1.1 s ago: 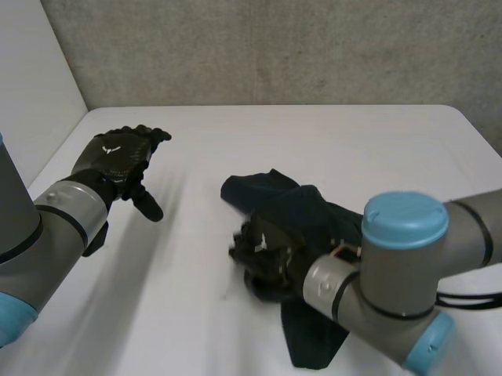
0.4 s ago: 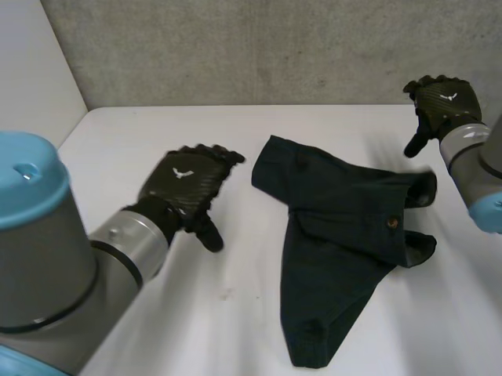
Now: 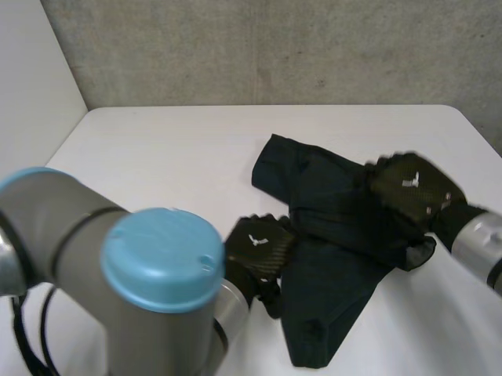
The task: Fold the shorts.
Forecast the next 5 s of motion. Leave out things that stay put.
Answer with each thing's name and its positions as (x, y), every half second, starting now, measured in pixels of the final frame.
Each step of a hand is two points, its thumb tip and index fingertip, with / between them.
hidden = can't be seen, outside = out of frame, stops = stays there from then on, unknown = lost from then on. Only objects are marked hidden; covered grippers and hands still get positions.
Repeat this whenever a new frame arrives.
dark green shorts: (333, 235) (338, 228) (325, 233) (296, 251) (279, 249) (279, 233) (282, 233) (281, 232) (270, 209) (265, 134) (278, 201)
left robot hand: (275, 314)/(296, 231) (275, 284)/(288, 228) (247, 260)/(258, 213) (195, 241)/(209, 185) (163, 235)/(178, 173) (156, 227)/(168, 159) (161, 224)/(174, 158) (172, 226)/(187, 174) (155, 198)/(166, 162) (89, 91)/(105, 49) (176, 139)/(185, 111)
right robot hand: (382, 226)/(358, 179) (398, 218)/(379, 180) (382, 246)/(364, 202) (336, 306)/(315, 244) (327, 295)/(304, 236) (360, 211)/(340, 164) (353, 239)/(337, 187) (332, 287)/(322, 235) (358, 206)/(342, 169) (427, 83)/(404, 50) (363, 144)/(347, 121)

